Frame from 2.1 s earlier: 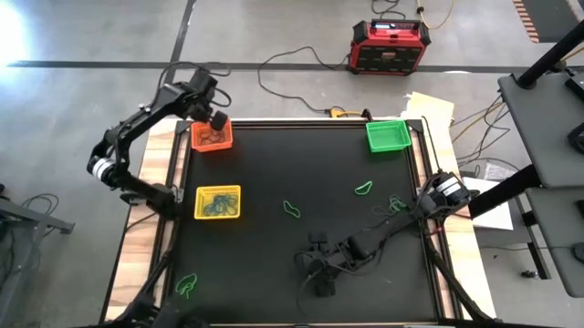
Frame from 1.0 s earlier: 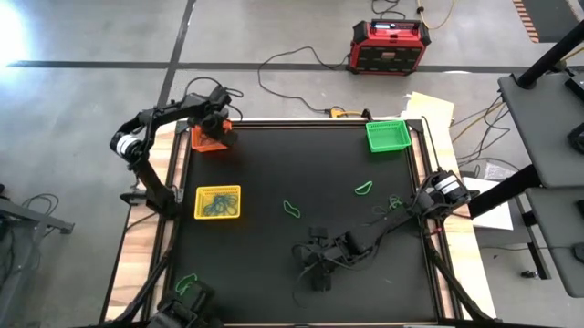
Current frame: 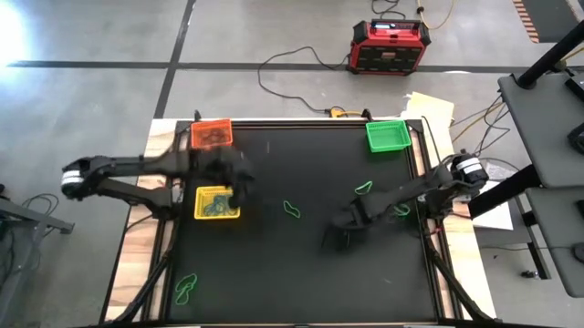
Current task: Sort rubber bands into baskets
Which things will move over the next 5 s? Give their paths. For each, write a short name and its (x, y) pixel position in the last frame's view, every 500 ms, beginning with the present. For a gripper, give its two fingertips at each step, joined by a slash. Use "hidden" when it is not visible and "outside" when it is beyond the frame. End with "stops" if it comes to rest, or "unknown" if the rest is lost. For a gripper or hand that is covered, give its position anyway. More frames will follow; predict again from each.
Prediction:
left gripper: (242, 168)/(242, 188) (249, 204)/(248, 224) (255, 240)/(254, 261) (255, 242)/(254, 263) (255, 245)/(254, 266) (258, 247)/(256, 269) (268, 250)/(266, 272) (280, 247)/(282, 267) (291, 246)/(298, 260) (300, 251)/(302, 253) (293, 246)/(295, 249)
right gripper: (334, 214)/(339, 230) (353, 211)/(357, 223) (372, 208)/(375, 217) (348, 217)/(350, 224) (324, 227)/(325, 232) (304, 237)/(305, 240) (300, 246)/(301, 249) (299, 247)/(300, 250) (303, 248)/(304, 251) (308, 249)/(311, 263) (314, 249)/(318, 268)

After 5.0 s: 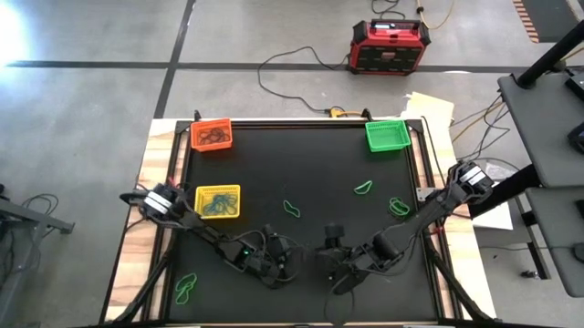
left gripper: (293, 246)/(295, 249) (263, 195)/(264, 197) (223, 140)/(225, 142) (214, 130)/(217, 132) (207, 129)/(211, 131) (204, 132)/(214, 136) (207, 135)/(218, 143) (237, 158)/(237, 177) (252, 196)/(253, 214) (254, 205)/(254, 220) (254, 206)/(254, 220)
right gripper: (314, 249)/(318, 268) (307, 237)/(312, 256) (304, 228)/(308, 248) (305, 228)/(309, 247) (309, 229)/(313, 247) (314, 234)/(320, 252) (312, 228)/(318, 246) (295, 211)/(299, 226) (291, 206)/(295, 216) (301, 200)/(302, 203) (341, 162)/(340, 164)

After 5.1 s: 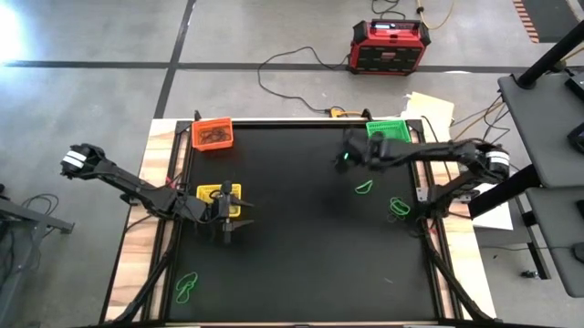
right gripper: (349, 154)/(348, 157) (376, 133)/(374, 135) (381, 137)/(379, 138) (380, 133)/(370, 141) (367, 152)/(362, 165) (363, 182)/(362, 192) (363, 184)/(363, 188) (363, 173)/(363, 176) (366, 148)/(365, 151) (379, 140)/(378, 142) (386, 138)/(378, 145)

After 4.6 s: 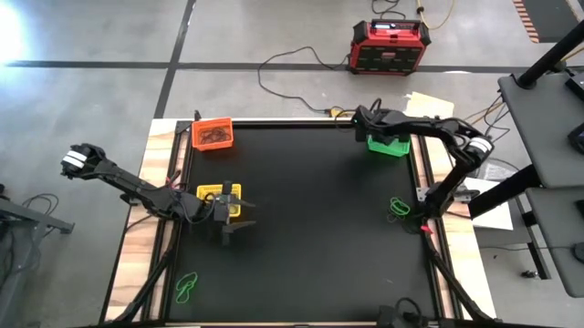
green rubber band: (398, 205) (398, 205) (398, 205) (398, 205) (398, 205) hidden (400, 209) (400, 208) (378, 193) hidden hidden
right gripper: (382, 139)/(381, 141) (384, 138)/(376, 147) (373, 143)/(368, 156) (382, 179)/(382, 192) (393, 196)/(394, 206) (394, 200)/(396, 207) (395, 203)/(396, 206) (393, 201)/(394, 204) (375, 186)/(376, 189) (374, 169)/(373, 173) (377, 151)/(373, 157)

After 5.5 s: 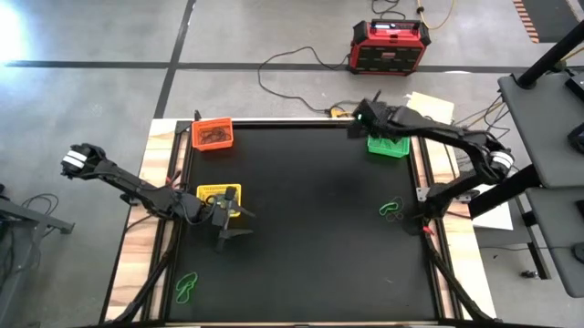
right gripper: (381, 133)/(373, 141) (379, 175)/(378, 184) (379, 203)/(382, 213) (382, 206)/(384, 211) (379, 198)/(379, 201) (375, 167)/(374, 169) (382, 140)/(381, 143) (387, 139)/(383, 144) (389, 138)/(382, 145) (378, 141)/(371, 150) (360, 146)/(354, 159)

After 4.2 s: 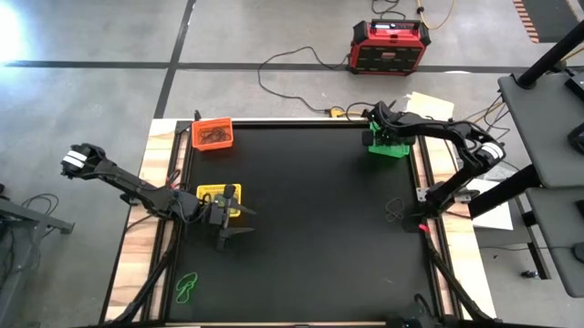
black rubber band: (394, 210) (394, 210) (394, 210) hidden hidden hidden hidden hidden hidden hidden (286, 199)
right gripper: (389, 138)/(381, 145) (370, 143)/(364, 154) (352, 149)/(347, 162) (361, 200)/(365, 214) (378, 214)/(386, 226) (387, 212)/(392, 219) (389, 212)/(391, 215) (357, 208)/(358, 211) (311, 201)/(312, 204) (284, 195)/(285, 201) (287, 197)/(290, 212)

